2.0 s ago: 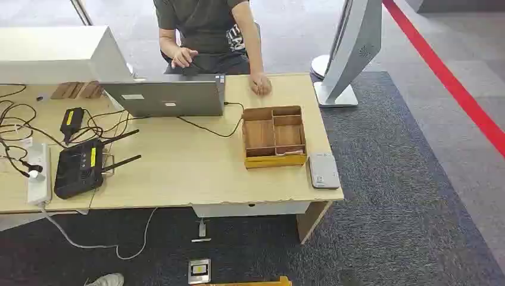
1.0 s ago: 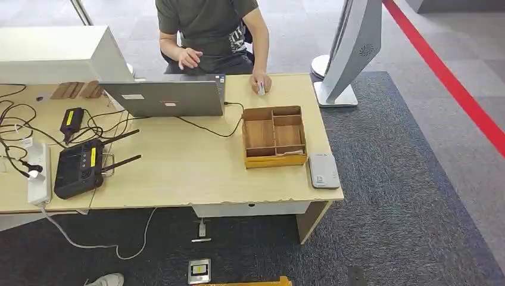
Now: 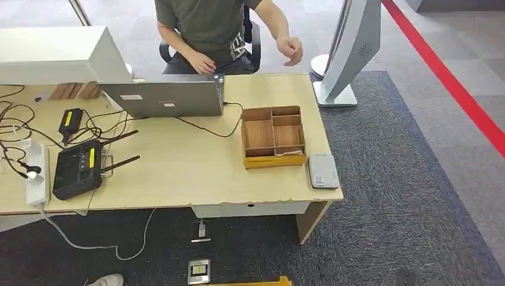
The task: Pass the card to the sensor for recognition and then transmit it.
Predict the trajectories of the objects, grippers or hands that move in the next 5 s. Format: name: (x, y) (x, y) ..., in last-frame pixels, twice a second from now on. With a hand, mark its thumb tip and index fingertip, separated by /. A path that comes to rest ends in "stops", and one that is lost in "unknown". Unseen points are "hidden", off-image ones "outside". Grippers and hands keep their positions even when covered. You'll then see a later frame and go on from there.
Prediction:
white card: (294, 55) (295, 58) (298, 55) (298, 51) (302, 54) (317, 71) (324, 84) (319, 99) (316, 106) (318, 107) (321, 108)
human hand on the left: (214, 64)/(215, 70) (206, 71)/(203, 77) (185, 78)/(181, 85) (174, 81)/(170, 88) (174, 81)/(170, 88) outside outside outside outside outside outside
human hand on the right: (292, 52)/(288, 64) (294, 55)/(291, 65) (298, 52)/(296, 62) (299, 48)/(297, 58) (303, 50)/(305, 59) (317, 64)/(323, 68) (325, 76)/(330, 79) (321, 91)/(325, 92) (315, 97)/(321, 98) stops
five-fingered robot hand: outside (387, 248)/(426, 256) (406, 211)/(450, 201) (419, 153)/(461, 116) (405, 129)/(423, 75) (375, 127)/(384, 72) (338, 119)/(345, 67) (317, 119)/(321, 70) (315, 119)/(316, 81) (319, 116)/(317, 92) (322, 112)/(318, 104)

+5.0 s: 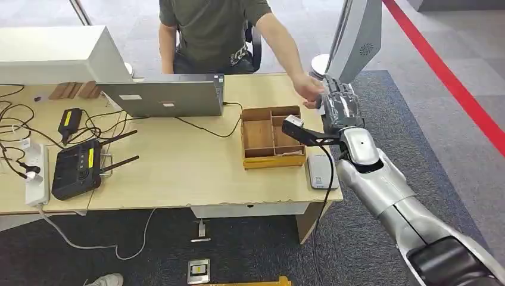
white card: (321, 108) (326, 121) (332, 134) (337, 146) (338, 157) (337, 166) (335, 162) (336, 141) (336, 134) hidden hidden
human hand on the right: (314, 98)/(322, 94) (296, 96)/(304, 96) (279, 94)/(285, 98) (264, 92)/(271, 100) (264, 92)/(271, 100) (264, 92)/(271, 100) (264, 92)/(271, 100) (264, 92)/(271, 100) (265, 92)/(272, 98) (270, 89)/(279, 93) (276, 87)/(286, 87)
five-fingered robot hand: (322, 112)/(318, 104) (327, 125)/(323, 116) (332, 137)/(329, 128) (336, 149)/(333, 140) (337, 160)/(335, 152) (336, 169)/(335, 160) (334, 164)/(332, 156) (336, 144)/(333, 136) (333, 135)/(330, 126) (318, 122)/(313, 114) (302, 110)/(297, 101)

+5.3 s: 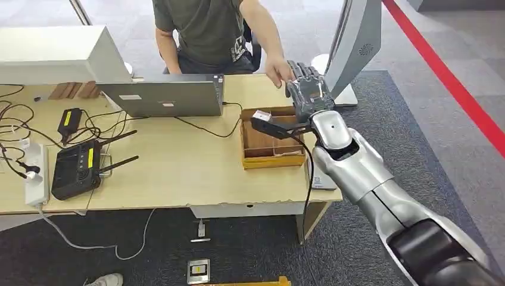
human hand on the right: (279, 85)/(290, 84) (261, 73)/(266, 76) (251, 79)/(253, 84) (252, 84)/(256, 92) (254, 88)/(261, 98) stops
five-fingered robot hand: (293, 102)/(287, 93) (286, 116)/(290, 78) (297, 125)/(316, 86) (296, 138)/(313, 96) (290, 152)/(302, 105) (287, 161)/(296, 113) (287, 166)/(294, 120) (289, 169)/(298, 124) (289, 170)/(296, 127) (286, 173)/(287, 132) (288, 172)/(290, 131)

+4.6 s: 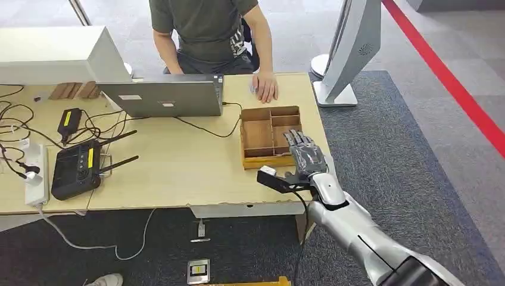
five-fingered robot hand: (285, 174)/(285, 134) (288, 171)/(291, 130) (292, 169)/(297, 127) (297, 171)/(300, 130) (297, 172)/(299, 132) (293, 174)/(292, 134) (289, 173)/(286, 134) (290, 171)/(289, 131) (293, 172)/(291, 133) (293, 168)/(291, 139) (293, 162)/(292, 152)

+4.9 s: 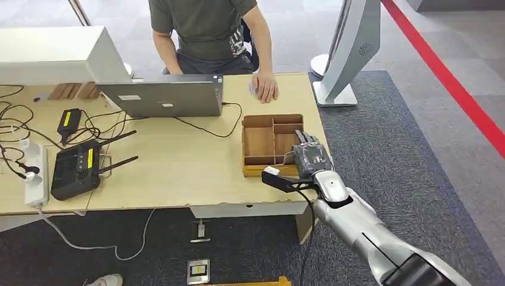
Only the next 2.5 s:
brown card: (291, 157) (290, 155) (284, 141) (276, 118) (276, 107) (282, 97)
human hand on the right: (255, 88)/(259, 100) (254, 88)/(258, 100) (254, 88)/(258, 100) (253, 82)/(258, 93) (257, 79)/(263, 85) (275, 92)/(282, 90)
five-fingered robot hand: (294, 163)/(292, 152) (293, 159)/(290, 148) (288, 144)/(284, 133) (279, 119)/(274, 108) (279, 106)/(274, 95) (286, 98)/(280, 86)

